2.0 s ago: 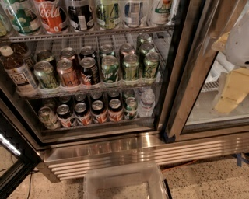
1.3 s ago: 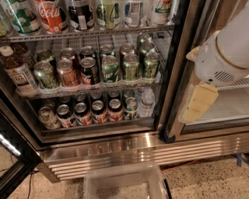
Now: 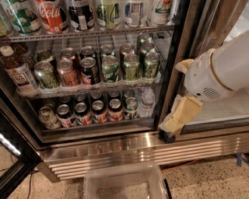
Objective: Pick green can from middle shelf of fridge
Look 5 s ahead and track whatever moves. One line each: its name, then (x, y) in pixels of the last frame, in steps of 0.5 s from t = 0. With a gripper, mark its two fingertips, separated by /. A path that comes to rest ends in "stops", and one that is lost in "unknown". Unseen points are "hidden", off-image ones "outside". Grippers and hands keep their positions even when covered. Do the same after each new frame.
robot gripper with yellow fingers: (162, 127)/(177, 66) (144, 126)/(170, 71) (126, 124)/(163, 76) (123, 119)/(164, 77) (123, 116)/(166, 79) (126, 112)/(169, 80) (126, 110)/(167, 79) (125, 109)/(163, 78) (123, 108)/(158, 77) (132, 95)/(158, 76) (139, 86)/(164, 72)

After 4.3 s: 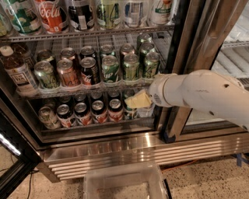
robot gripper with yellow fingers: (126, 101)/(156, 76) (138, 88)/(162, 74) (140, 82)/(168, 69) (140, 80)/(168, 65) (139, 82)/(167, 66) (139, 83)/(167, 67) (138, 82)/(168, 65) (138, 79)/(158, 68) (139, 77)/(150, 70) (141, 79)/(159, 69) (143, 80)/(164, 69)

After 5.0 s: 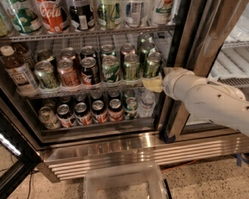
robot gripper with yellow fingers: (143, 80)/(164, 69) (144, 82)/(164, 71) (143, 84)/(164, 74) (142, 86)/(163, 76) (136, 82)/(161, 71) (130, 71)/(160, 61) (131, 52)/(162, 48) (139, 56)/(170, 50) (143, 65)/(171, 57) (143, 66)/(171, 58) (142, 71)/(169, 62)

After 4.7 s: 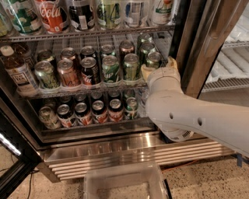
robot gripper with yellow fingers: (143, 66)/(170, 58) (142, 73)/(168, 65) (141, 80)/(166, 72) (140, 84)/(165, 75) (139, 80)/(163, 73) (140, 77)/(165, 71) (141, 73)/(166, 68) (141, 71)/(166, 66) (141, 70)/(165, 65) (141, 69)/(164, 64) (140, 68)/(164, 63)

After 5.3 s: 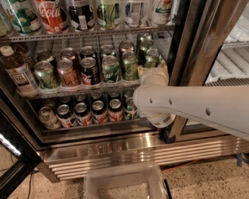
robot gripper with yellow fingers: (140, 68)/(163, 62) (139, 65)/(164, 59) (139, 64)/(163, 58) (140, 63)/(163, 57) (140, 61)/(162, 57) (141, 62)/(163, 57) stops

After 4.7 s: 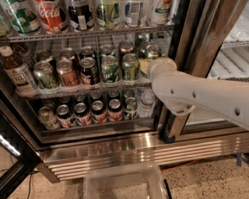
green soda can: (151, 61) (152, 61) (153, 61) (153, 57) (153, 54) (143, 54) (137, 79) (144, 111) (149, 117) (148, 114) (147, 116)
green soda can: (146, 56) (147, 58) (148, 61) (149, 63) (150, 65) (151, 66) stops
robot gripper with yellow fingers: (140, 61)/(163, 56) (141, 60)/(164, 56) (141, 60)/(165, 55) (141, 57)/(166, 52) (140, 54)/(166, 48) (130, 55)/(155, 47) (124, 80)/(149, 70) (131, 110)/(157, 99) (136, 118)/(161, 106) (135, 117)/(160, 102) (135, 125)/(156, 101)

